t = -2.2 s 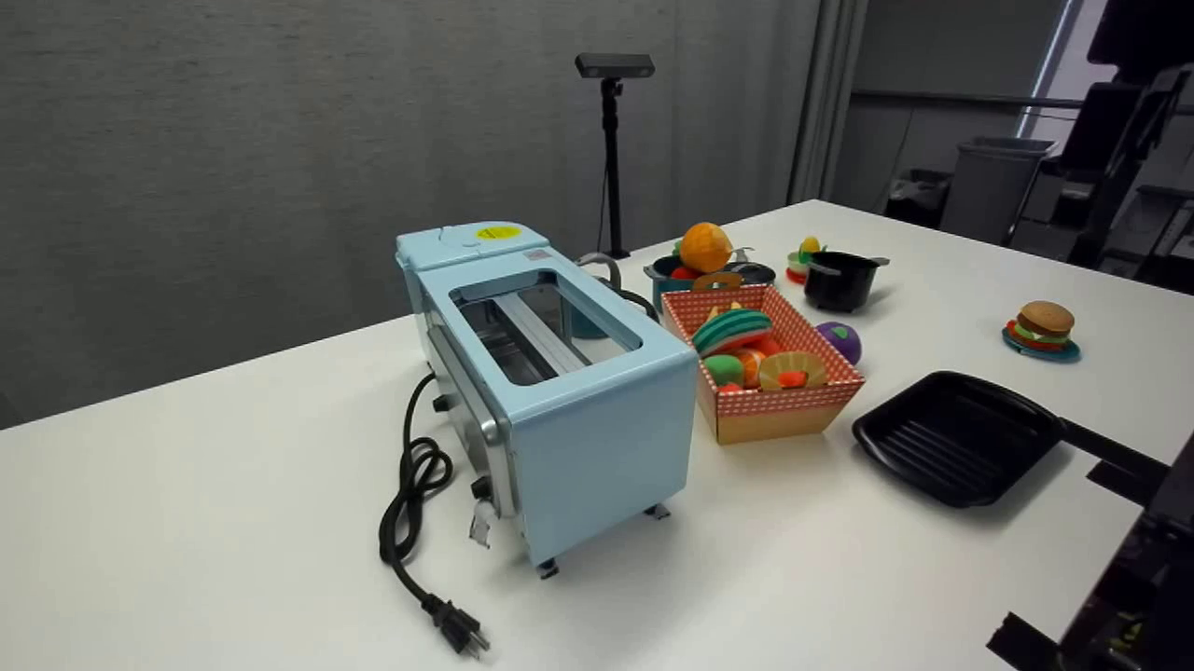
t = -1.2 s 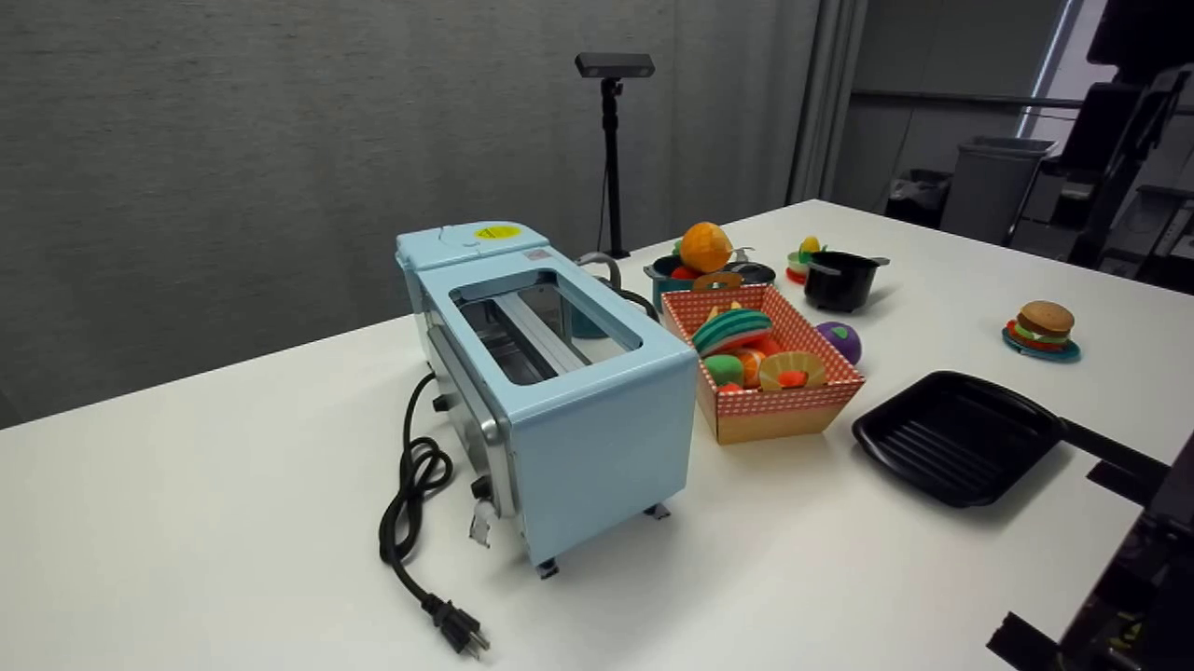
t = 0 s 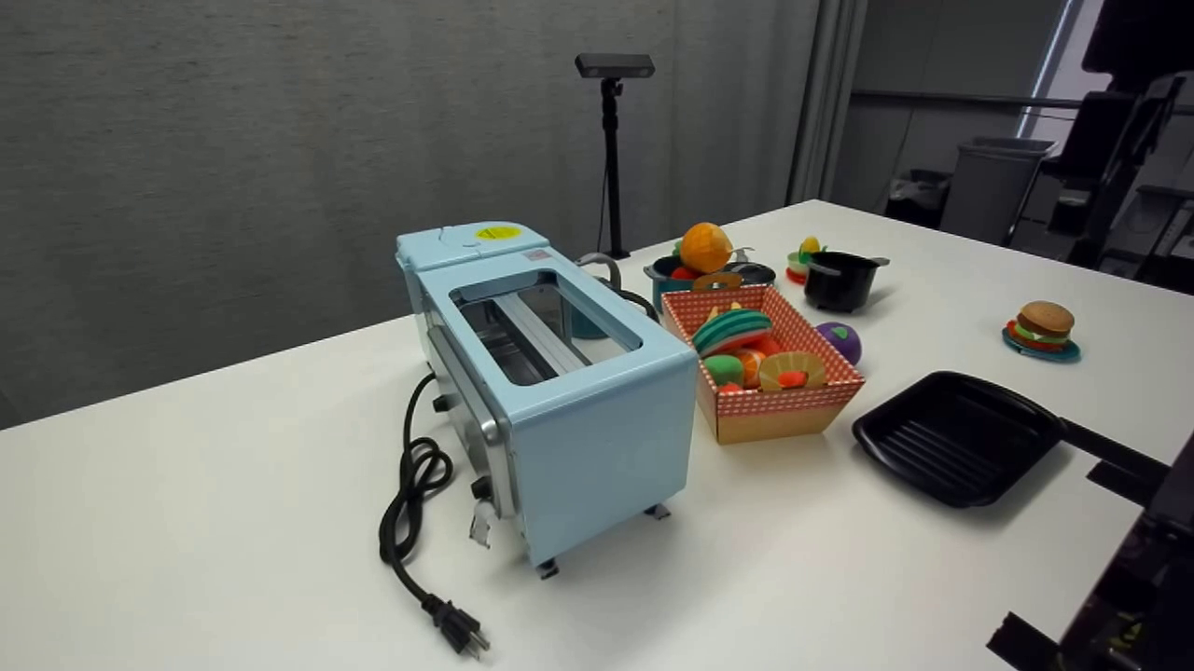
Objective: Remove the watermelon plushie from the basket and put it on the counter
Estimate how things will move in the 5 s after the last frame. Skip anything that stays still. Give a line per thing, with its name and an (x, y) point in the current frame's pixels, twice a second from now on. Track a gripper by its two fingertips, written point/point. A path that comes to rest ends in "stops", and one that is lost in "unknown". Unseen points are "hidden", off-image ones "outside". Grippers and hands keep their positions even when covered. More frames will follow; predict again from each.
gripper: (1101, 207)/(1066, 230) (1100, 209)/(1064, 233) (1089, 198)/(1048, 220) (1033, 184)/(986, 201) (992, 178)/(939, 194) (946, 187)/(893, 208) (909, 205)/(859, 229) (887, 232)/(842, 261) (884, 246)/(843, 281) (866, 240)/(840, 278) (847, 223)/(835, 264)

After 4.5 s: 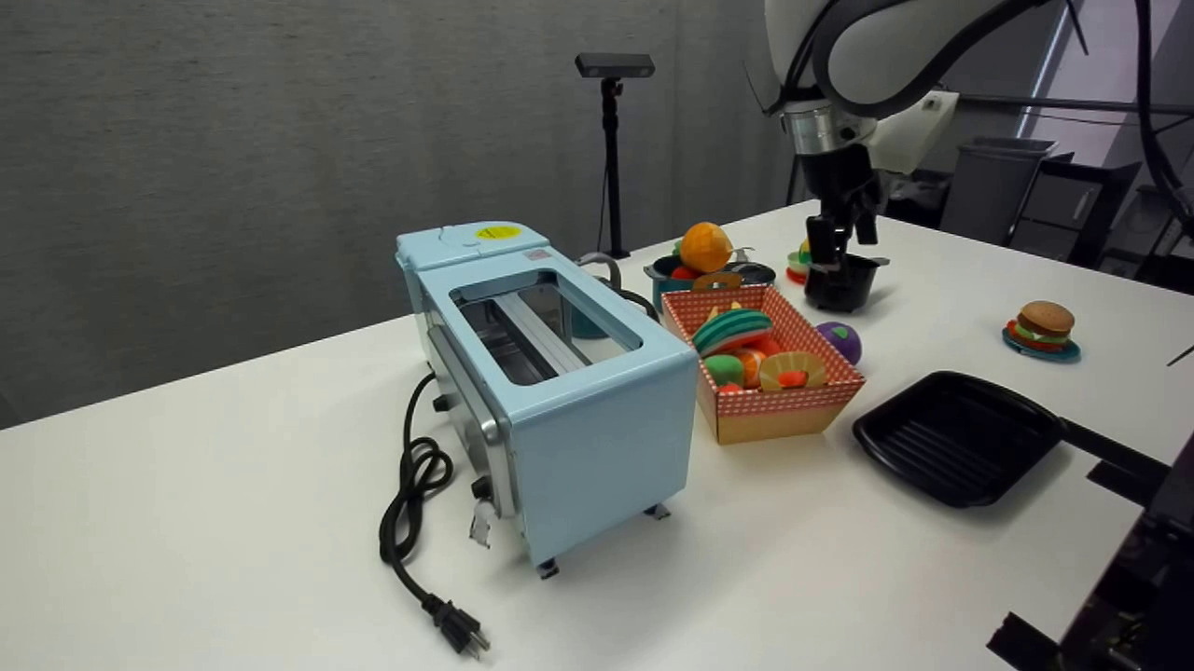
watermelon slice plushie: (735, 335) (735, 335) (735, 335) (735, 335) (735, 335) (735, 335) (735, 335) (735, 331) (735, 323) (737, 314) (733, 270)
gripper: (868, 241)/(841, 279) (847, 223)/(835, 264) (821, 251)/(815, 295) (800, 274)/(797, 319) (798, 280)/(794, 324) (772, 293)/(769, 338) (756, 296)/(754, 341) (756, 296)/(753, 333) (757, 308)/(756, 321) (758, 305)/(757, 310) (756, 266)/(754, 271)

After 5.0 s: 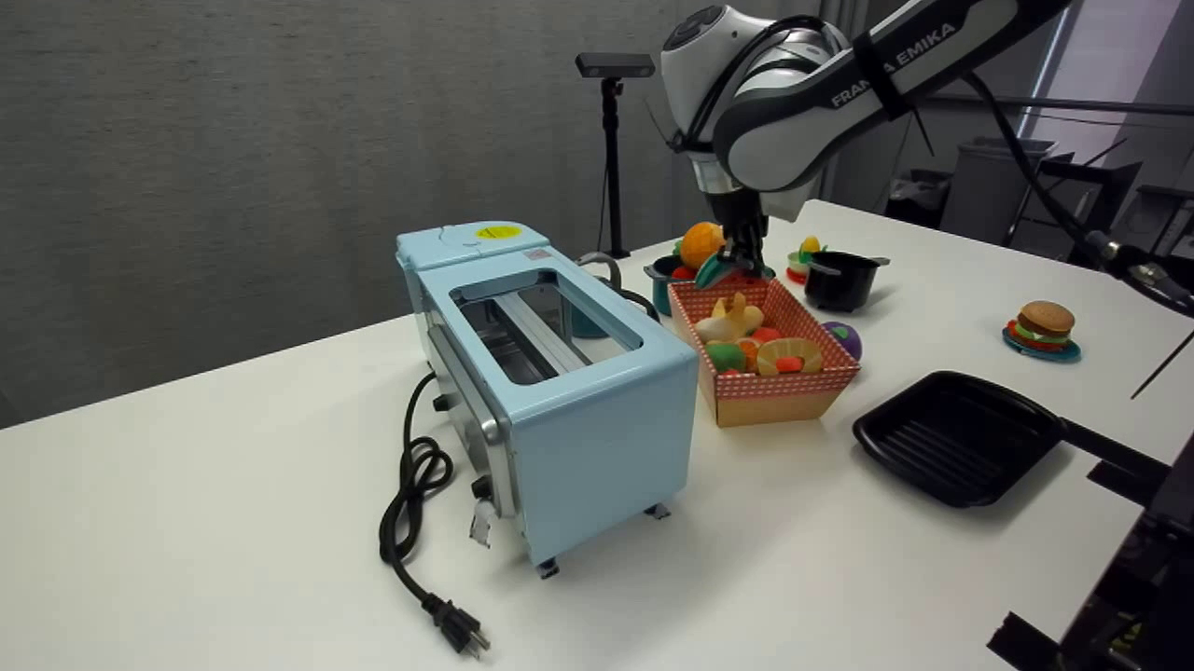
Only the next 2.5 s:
watermelon slice plushie: (733, 270) (767, 233) (834, 226) (860, 286) (887, 324) (914, 326)
gripper: (756, 266)/(754, 271) (795, 236)/(790, 240) (859, 234)/(854, 237) (900, 235)/(867, 250) stops

